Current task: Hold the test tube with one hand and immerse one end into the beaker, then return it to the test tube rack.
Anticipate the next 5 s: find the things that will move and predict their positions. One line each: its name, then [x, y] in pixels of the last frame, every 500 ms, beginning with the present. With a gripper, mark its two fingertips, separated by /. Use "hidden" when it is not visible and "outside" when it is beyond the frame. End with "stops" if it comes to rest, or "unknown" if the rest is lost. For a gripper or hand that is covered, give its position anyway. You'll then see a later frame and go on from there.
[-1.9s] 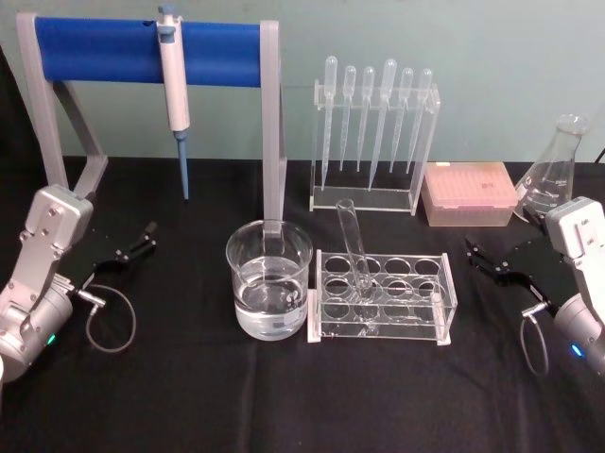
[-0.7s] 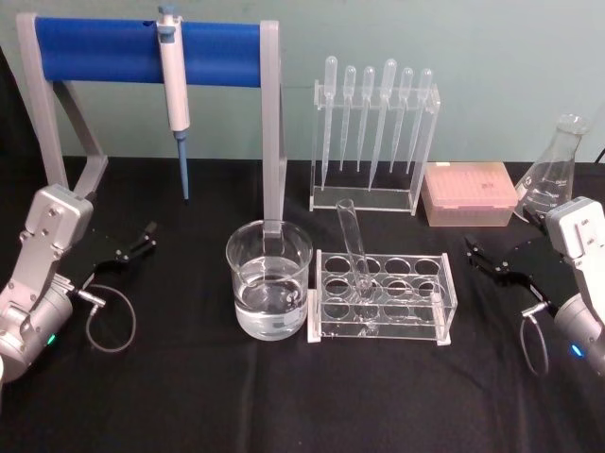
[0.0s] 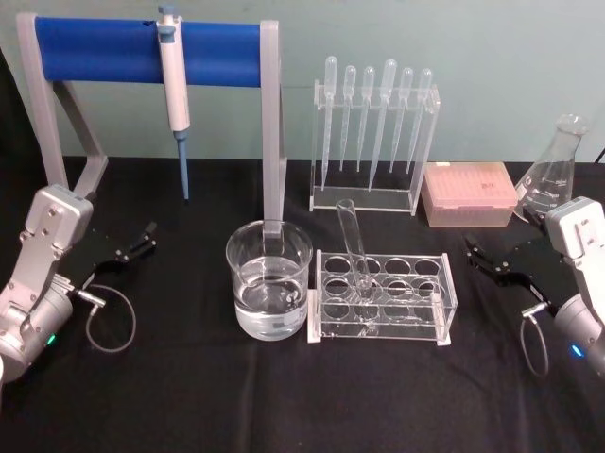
glass test tube: [358, 267] [358, 267] [358, 267] [358, 267] [358, 267] [362, 263] [369, 227] [372, 213] stops
robot's right gripper: [471, 243]/[524, 215] [460, 237]/[517, 200] [380, 265]/[425, 220] [343, 253]/[381, 210] [330, 243]/[358, 209] [338, 234]/[348, 221] [350, 195]/[360, 186] [356, 179]/[368, 169] stops

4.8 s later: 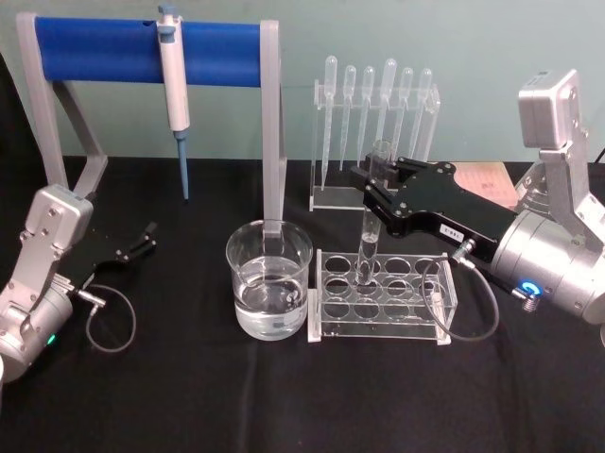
glass test tube: [372, 213] [372, 213] [372, 213] [372, 213] [372, 213] [355, 204] [325, 189] [295, 174] [285, 191] [280, 216] [274, 240]
robot's right gripper: [356, 179]/[367, 170] [356, 179]/[367, 170] [356, 179]/[367, 170] [356, 179]/[367, 170] [356, 179]/[367, 170] [356, 179]/[367, 170] [349, 160]/[360, 150] [281, 131]/[292, 120] [242, 167]/[252, 156] [247, 213]/[258, 202] [254, 212]/[265, 202]

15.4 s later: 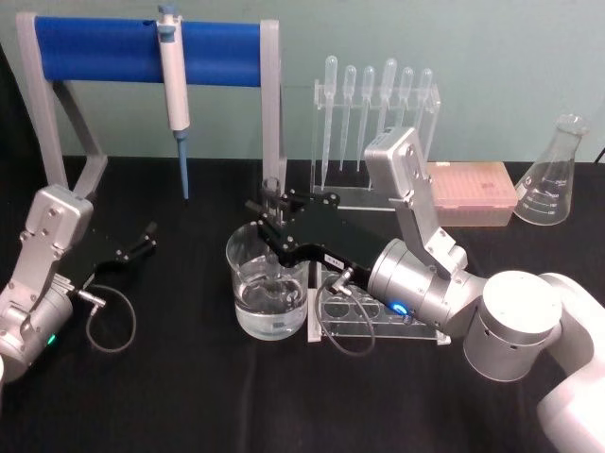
glass test tube: [272, 244] [272, 244] [271, 235] [285, 179] [317, 166] [351, 198] [378, 226] [371, 239] [364, 257] [361, 269] [357, 269]
robot's right gripper: [252, 212]/[263, 201] [252, 212]/[263, 201] [252, 211]/[263, 201] [250, 134]/[262, 123] [352, 118]/[365, 108] [367, 178]/[379, 168] [363, 193]/[375, 184] [353, 210]/[364, 200] [343, 227]/[353, 217] [338, 240]/[351, 227] [374, 264]/[411, 234]

